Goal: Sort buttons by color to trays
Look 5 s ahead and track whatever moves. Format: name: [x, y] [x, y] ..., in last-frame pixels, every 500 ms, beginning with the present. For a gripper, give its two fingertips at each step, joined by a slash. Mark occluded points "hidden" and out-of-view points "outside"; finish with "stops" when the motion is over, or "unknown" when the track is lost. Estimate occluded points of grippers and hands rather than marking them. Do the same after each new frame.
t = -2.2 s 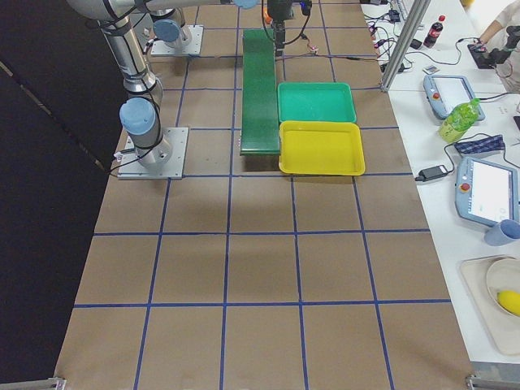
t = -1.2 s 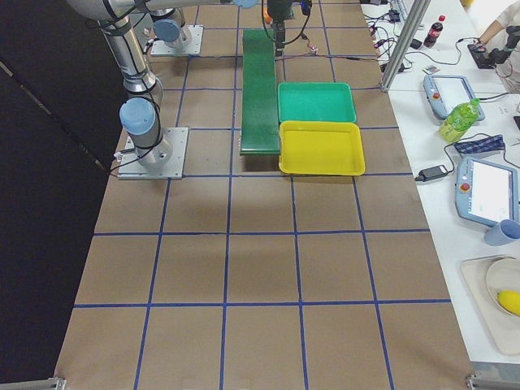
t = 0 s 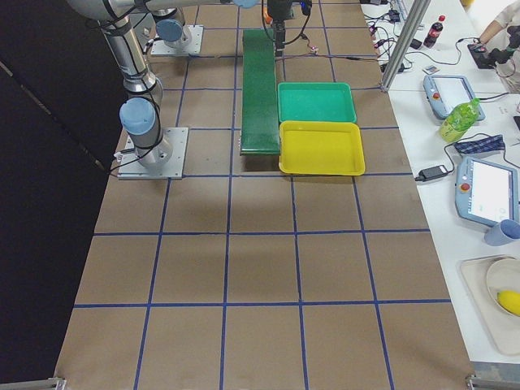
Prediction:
robot's left gripper: outside outside outside outside/[274, 4] [267, 6]/[273, 14] stops

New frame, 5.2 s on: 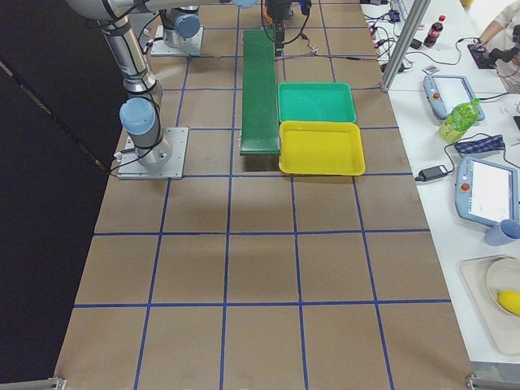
orange cylinder with white print: [267, 15] [267, 15] [267, 15] [267, 15] [267, 15] [267, 14] [267, 14] hidden hidden hidden [261, 34]
robot's left gripper: [267, 9]/[273, 17] [268, 9]/[273, 17] [267, 8]/[273, 16] [267, 8]/[273, 17] [266, 7]/[271, 16] [265, 9]/[270, 18] [265, 9]/[270, 17] [269, 1]/[274, 10] [269, 8]/[270, 17] [262, 21]/[261, 29] [261, 21]/[261, 30]

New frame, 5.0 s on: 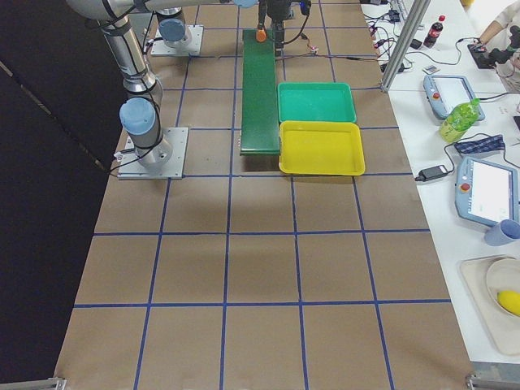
orange cylinder with white print: [261, 34] [261, 36] [261, 38] [261, 40] [261, 42] [261, 44] [261, 47] [261, 50] [261, 52] [262, 54] [262, 56]
robot's left gripper: [261, 22]/[261, 30] [266, 7]/[267, 15] outside outside outside outside/[278, 3] outside/[279, 4] stops
robot's right gripper: [276, 40]/[278, 56] [276, 41]/[277, 57] [275, 41]/[277, 57] [275, 41]/[277, 57] [275, 41]/[277, 57] [275, 40]/[277, 56] [273, 39]/[275, 54] [269, 39]/[271, 55] [266, 40]/[268, 56] stops

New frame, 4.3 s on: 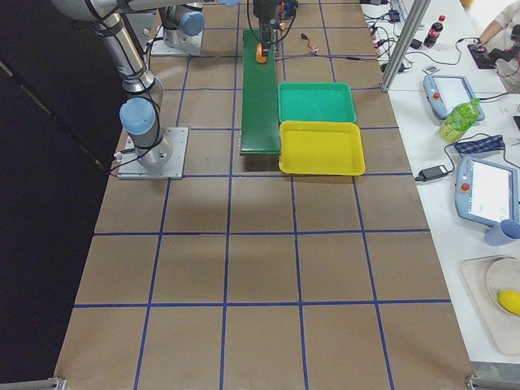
orange cylinder with white print: [262, 53] [262, 55] [262, 57] [262, 60] [262, 62] [262, 64] [262, 67] [262, 69] [262, 72] [262, 74] [262, 76]
robot's left gripper: outside/[280, 7] outside/[280, 6] [276, 0]/[281, 7] [276, 1]/[281, 8] [277, 0]/[281, 7] outside outside [261, 18]/[262, 26] [256, 23]/[257, 32] [261, 17]/[262, 26] outside

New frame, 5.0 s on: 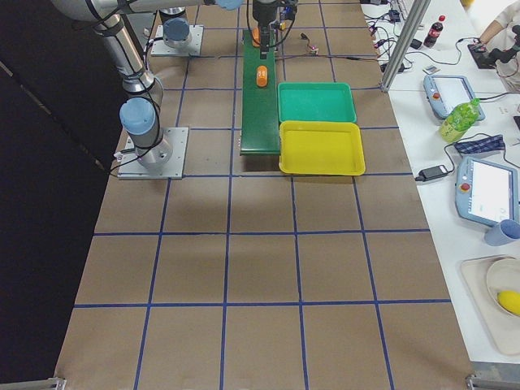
orange cylinder with white print: [262, 76] [262, 79] [262, 81] [262, 83] [262, 86] [262, 89] [262, 91] [262, 94] [262, 96] [262, 99] [262, 102]
plain orange cylinder: [257, 37] [257, 39] [257, 41] [257, 43] [257, 46] [257, 48] [257, 50] [257, 52] [258, 54] [259, 56] [261, 59]
robot's left gripper: outside/[278, 0] outside outside/[286, 1] outside/[284, 7] [284, 5]/[285, 8] [285, 0]/[285, 4] outside [270, 11]/[270, 14] [261, 20]/[261, 24] [261, 16]/[262, 24] outside/[276, 3]

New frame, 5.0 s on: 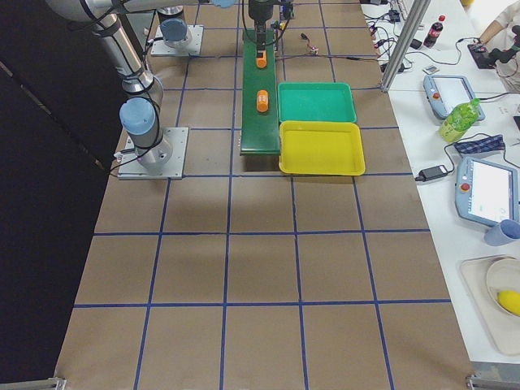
orange cylinder with white print: [262, 102] [262, 104] [262, 107] [262, 109] [262, 112] [262, 115] [263, 118] [263, 121] [263, 123] [263, 126] [263, 129]
plain orange cylinder: [261, 58] [260, 61] [260, 63] [260, 65] [260, 68] [260, 70] [260, 72] [260, 74] [260, 76] [260, 79] [260, 81]
robot's left gripper: outside/[276, 4] outside outside/[282, 7] [282, 10]/[282, 17] [283, 12]/[283, 15] outside/[279, 0] [268, 5]/[268, 8] [258, 19]/[258, 22] [261, 22]/[261, 27] [268, 8]/[268, 16] [274, 0]/[272, 7]

